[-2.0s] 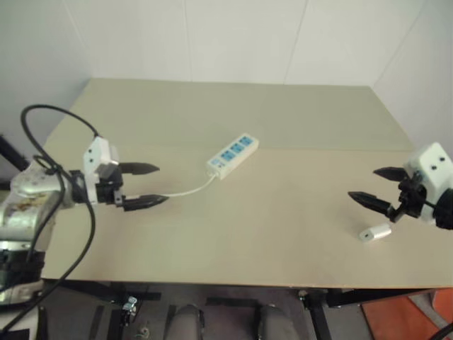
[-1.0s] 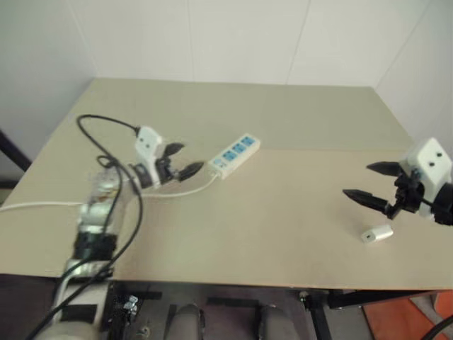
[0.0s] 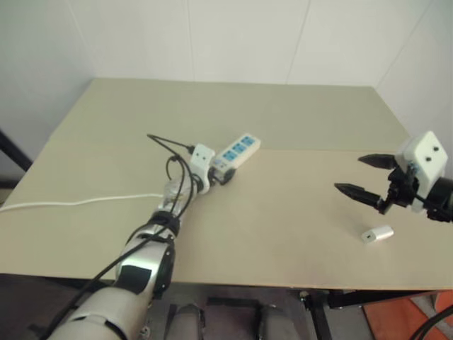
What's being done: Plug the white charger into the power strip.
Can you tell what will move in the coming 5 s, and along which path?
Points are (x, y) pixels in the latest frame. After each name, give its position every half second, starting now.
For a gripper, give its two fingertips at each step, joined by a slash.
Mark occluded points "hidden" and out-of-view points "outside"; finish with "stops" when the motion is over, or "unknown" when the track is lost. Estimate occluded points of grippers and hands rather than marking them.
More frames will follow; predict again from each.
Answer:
white power strip with blue sockets: (235, 155) (239, 159) (261, 220) (262, 222) (262, 223) (262, 223) (261, 221) (260, 220) (258, 218) stops
white charger: (376, 233) (376, 233) (376, 233) (376, 233) (376, 233) (376, 233) (375, 233) (374, 234) (336, 203) (270, 177) (240, 196)
left gripper: (214, 159)/(236, 169) (219, 160)/(236, 171) (236, 205)/(241, 231) (237, 206)/(241, 233) (239, 207)/(242, 234) (238, 206)/(242, 233) (237, 205)/(241, 232) (235, 205)/(239, 231) (234, 203)/(239, 229) stops
right gripper: (357, 159)/(333, 184) (356, 157)/(333, 182) (360, 156)/(336, 182) (374, 180)/(364, 212) (370, 214)/(376, 249) (368, 218)/(373, 251) (366, 226)/(370, 254) (363, 232)/(366, 246) (324, 196)/(325, 209) (263, 162)/(258, 171) (232, 183)/(228, 193)

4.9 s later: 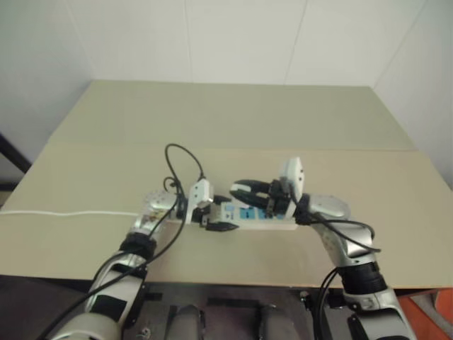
white power strip with blue sockets: (258, 216) (257, 216) (254, 216) (254, 216) (254, 216) (254, 216) (252, 217) (249, 217) stops
white charger: (241, 195) (234, 198) (239, 199) (241, 197) (241, 197) (240, 200) (242, 203) (238, 205) stops
left gripper: (234, 201)/(239, 227) (232, 201)/(237, 227) (230, 202)/(234, 227) (230, 202)/(234, 227) (230, 202)/(234, 227) (229, 202)/(234, 227) (228, 202)/(232, 228) (225, 203)/(229, 228) stops
right gripper: (234, 182)/(229, 192) (226, 185)/(222, 196) (231, 186)/(228, 196) (233, 183)/(230, 194) (233, 184)/(229, 194) (231, 188)/(228, 198) (234, 192)/(232, 204) (230, 195)/(228, 207) (228, 195)/(226, 207) (227, 195)/(226, 208) (230, 196)/(226, 213)

